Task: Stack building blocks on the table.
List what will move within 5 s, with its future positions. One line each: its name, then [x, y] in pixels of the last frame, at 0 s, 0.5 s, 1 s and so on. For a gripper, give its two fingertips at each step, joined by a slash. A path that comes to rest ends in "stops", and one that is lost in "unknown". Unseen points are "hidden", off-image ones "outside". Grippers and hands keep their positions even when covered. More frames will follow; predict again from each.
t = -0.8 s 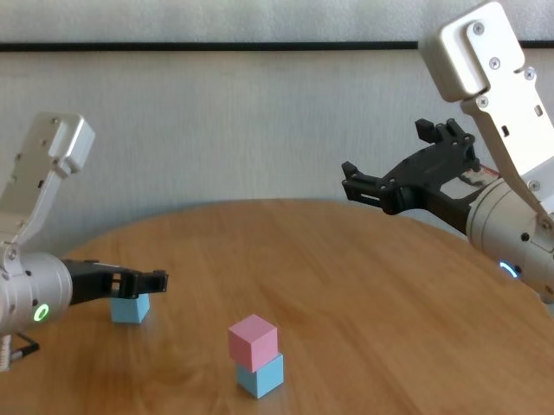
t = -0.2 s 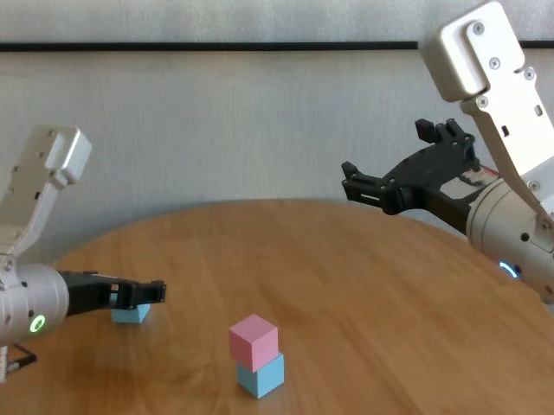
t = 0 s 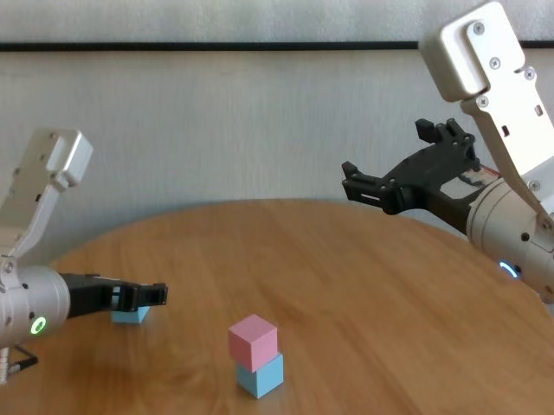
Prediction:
light blue cube: [131, 303] [131, 303] [131, 303] [131, 303] [130, 303] [129, 303] [136, 287] [149, 272] [176, 270] [218, 271] [242, 290]
robot's left gripper: [96, 276]/[156, 285] [98, 278]/[158, 287] [99, 281]/[159, 290] [98, 283]/[159, 291] [101, 283]/[157, 290] [111, 283]/[149, 288] [124, 273]/[149, 278] [148, 249]/[170, 258] [179, 236]/[200, 248] [220, 241]/[241, 254] [251, 267]/[273, 280]

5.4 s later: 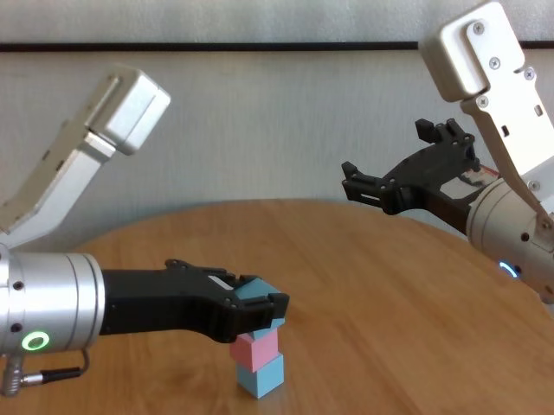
robot's left gripper: [260, 279]/[281, 293] [258, 285]/[278, 301] [259, 287]/[279, 302] [259, 288]/[278, 303] [257, 292]/[276, 307] [255, 291]/[280, 310] [247, 275]/[288, 305] [213, 218]/[267, 243] [122, 172]/[187, 186] [71, 174]/[143, 191] [70, 177]/[141, 195]

